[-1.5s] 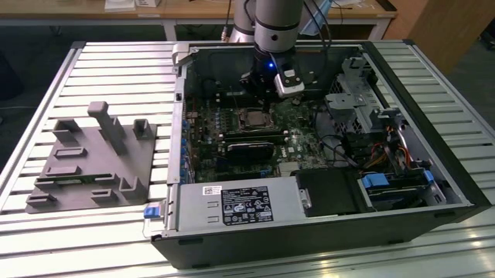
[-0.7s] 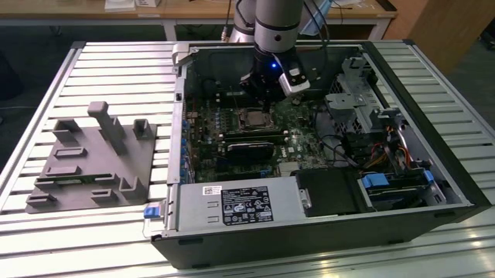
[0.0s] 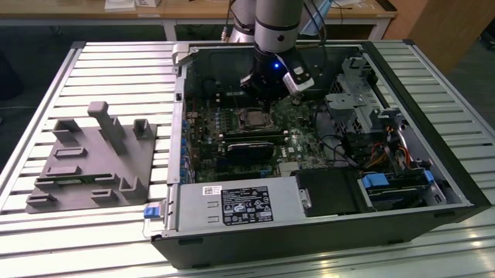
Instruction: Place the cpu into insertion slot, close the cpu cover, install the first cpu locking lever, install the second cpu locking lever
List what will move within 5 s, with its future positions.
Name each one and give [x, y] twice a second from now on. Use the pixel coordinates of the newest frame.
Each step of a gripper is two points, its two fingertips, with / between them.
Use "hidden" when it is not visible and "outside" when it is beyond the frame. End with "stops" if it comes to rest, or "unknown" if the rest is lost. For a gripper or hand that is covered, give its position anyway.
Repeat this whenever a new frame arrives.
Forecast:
gripper: [266, 115]/[265, 115] [265, 115]/[265, 115] [263, 116]/[263, 116] [259, 117]/[258, 117] [255, 118]/[255, 118] [252, 119]/[251, 119] [248, 120]/[248, 120] [246, 121]/[246, 121] stops

